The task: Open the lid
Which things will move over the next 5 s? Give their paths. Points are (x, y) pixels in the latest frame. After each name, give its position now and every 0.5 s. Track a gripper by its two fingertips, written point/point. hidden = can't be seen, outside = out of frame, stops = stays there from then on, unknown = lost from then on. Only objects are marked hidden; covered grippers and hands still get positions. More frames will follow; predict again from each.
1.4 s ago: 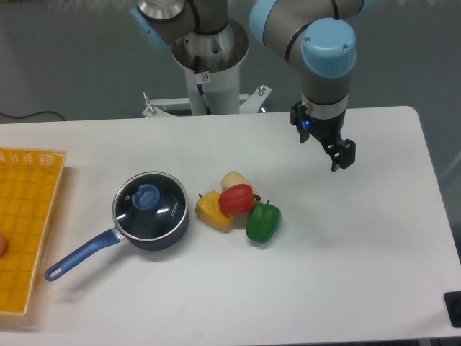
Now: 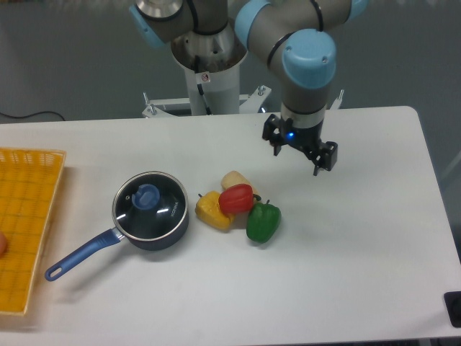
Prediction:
gripper: (316, 171)/(280, 152) (289, 180)/(250, 168) (247, 191)/(209, 176) (225, 198)/(191, 180) (196, 202)/(162, 183) (172, 210)/(140, 192) (168, 208)/(136, 191) (167, 208)/(135, 191) (166, 210)/(135, 192) (161, 208)/(141, 196) (161, 206)/(143, 196)

